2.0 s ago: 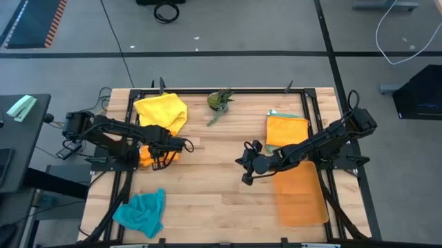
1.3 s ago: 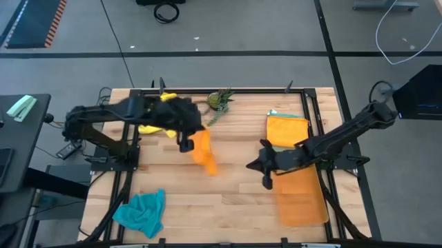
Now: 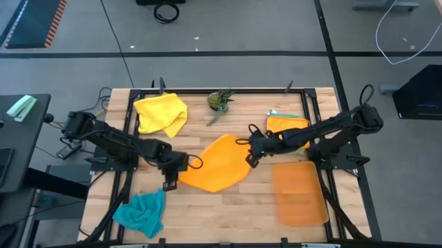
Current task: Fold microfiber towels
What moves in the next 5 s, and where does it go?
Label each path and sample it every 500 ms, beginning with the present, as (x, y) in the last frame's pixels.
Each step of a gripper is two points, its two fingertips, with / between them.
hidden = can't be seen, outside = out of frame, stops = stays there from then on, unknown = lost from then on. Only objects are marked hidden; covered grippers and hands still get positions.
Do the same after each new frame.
orange microfiber towel: (218, 165) (215, 167) (215, 167) (213, 175) (214, 181) (217, 185) (221, 189) (221, 191) (220, 190) (214, 197) (213, 201)
robot's left gripper: (177, 180)/(177, 181) (174, 185)/(174, 186) (174, 186)/(174, 189) (209, 175)/(203, 184) (219, 166)/(216, 173) (235, 166)/(231, 173) (243, 168)/(239, 174) (241, 171)/(240, 172) (231, 171)/(231, 171) (215, 207)/(215, 207) (211, 222)/(211, 223)
robot's right gripper: (249, 151)/(251, 148) (248, 148)/(254, 144) (241, 151)/(241, 151) (238, 182)/(238, 182) (254, 210)/(254, 210) (255, 211)/(255, 211) (254, 211)/(254, 210) (253, 209)/(253, 209) (252, 208)/(252, 208) (252, 207)/(252, 206) (251, 204)/(251, 204)

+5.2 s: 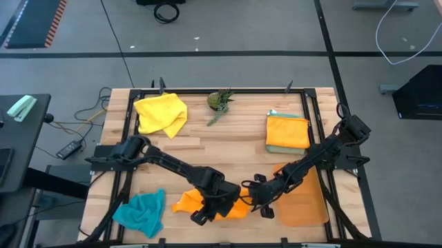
orange microfiber towel: (213, 203) (213, 203) (213, 203) (213, 203) (215, 186) (218, 156) (216, 143) (214, 153) (212, 171) (210, 176) (210, 176)
robot's left gripper: (212, 220)/(210, 222) (224, 200)/(220, 203) (222, 199)/(218, 202) (222, 197)/(221, 198) (213, 181)/(213, 181) (196, 138)/(196, 139) (180, 112)/(180, 113) (187, 160)/(187, 160) (183, 185)/(183, 188) (177, 202)/(174, 208) (176, 205)/(172, 212)
robot's right gripper: (251, 204)/(251, 204) (251, 204)/(251, 204) (251, 204)/(251, 204) (251, 204)/(251, 204) (250, 197)/(250, 196) (244, 144)/(244, 143) (247, 113)/(247, 113) (247, 174)/(247, 173) (247, 198)/(247, 198) stops

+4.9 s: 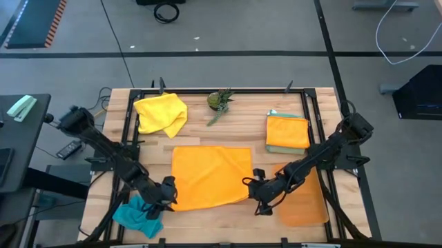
orange microfiber towel: (210, 176) (210, 176) (210, 176) (211, 179) (213, 186) (214, 186) (214, 186) (214, 186) (216, 188) stops
robot's left gripper: (177, 204)/(174, 211) (174, 204)/(170, 210) (177, 206)/(173, 210) (175, 207)/(173, 209) (177, 214)/(177, 214) (179, 210)/(179, 210) stops
robot's right gripper: (248, 197)/(248, 197) (245, 192)/(245, 191) (244, 191)/(244, 191) (245, 192)/(245, 192) (256, 206)/(256, 206) (258, 212)/(257, 205) (254, 214)/(250, 205) (247, 206)/(247, 205) (258, 221)/(258, 220) (260, 221)/(259, 218) (262, 226)/(260, 219)

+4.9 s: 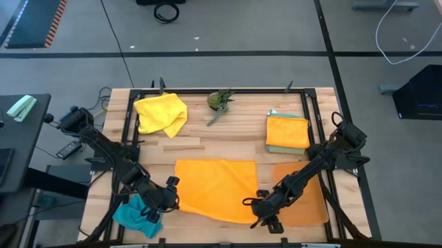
orange microfiber towel: (217, 189) (217, 189) (217, 189) (217, 198) (217, 173) (213, 145) (215, 173) (216, 185) (216, 179) (216, 176) (217, 173)
robot's left gripper: (179, 208)/(178, 209) (179, 208)/(178, 209) (179, 208)/(178, 209) (178, 214)/(177, 215) (184, 156)/(184, 156) (181, 156)/(181, 156) (179, 203)/(179, 203) (179, 207)/(178, 207) (180, 178)/(180, 179) (178, 171)/(178, 171) (180, 163)/(180, 163)
robot's right gripper: (262, 227)/(260, 219) (262, 227)/(261, 221) (261, 224)/(261, 224) (261, 209)/(261, 208) (252, 147)/(252, 147) (250, 144)/(250, 144) (255, 202)/(255, 202) (261, 207)/(261, 207) (253, 167)/(253, 167) (256, 157)/(256, 157) (255, 153)/(255, 153)

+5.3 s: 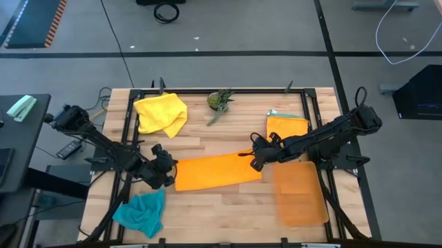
orange microfiber towel: (218, 171) (218, 171) (218, 171) (218, 168) (218, 165) (217, 167) (215, 166) (214, 174) (213, 175) (210, 179) (207, 183)
robot's left gripper: (178, 161)/(178, 162) (178, 155)/(180, 160) (186, 154)/(188, 160) (185, 161)/(185, 163) (184, 168)/(184, 168) (198, 175)/(198, 175) (189, 172)/(189, 173) (193, 196)/(193, 197) (198, 183)/(198, 184) (195, 183)/(195, 183) (204, 195)/(204, 195)
robot's right gripper: (255, 150)/(255, 150) (253, 149)/(256, 145) (247, 144)/(252, 137) (248, 168)/(249, 167) (246, 149)/(246, 149) (238, 139)/(238, 139) (247, 156)/(247, 156) (238, 136)/(238, 136) (231, 166)/(231, 166) (229, 171)/(229, 171) (233, 161)/(233, 161)

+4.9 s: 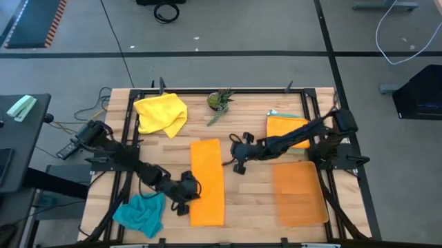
robot's left gripper: (200, 197)/(200, 197) (207, 169)/(207, 169) (219, 153)/(219, 153) (222, 146)/(222, 146) (223, 144)/(223, 145) (198, 190)/(197, 192) (196, 212)/(191, 219) (200, 216)/(194, 223) (201, 214)/(196, 220) (201, 212)/(198, 217) (200, 213)/(198, 217)
robot's right gripper: (232, 155)/(232, 155) (225, 208)/(225, 208) (221, 222)/(221, 222) (225, 220)/(225, 220) (230, 217)/(230, 216) (233, 213)/(233, 212) (231, 212)/(230, 211) (231, 220)/(228, 216) (231, 223)/(226, 216) (230, 219)/(226, 212) (230, 217)/(228, 214)

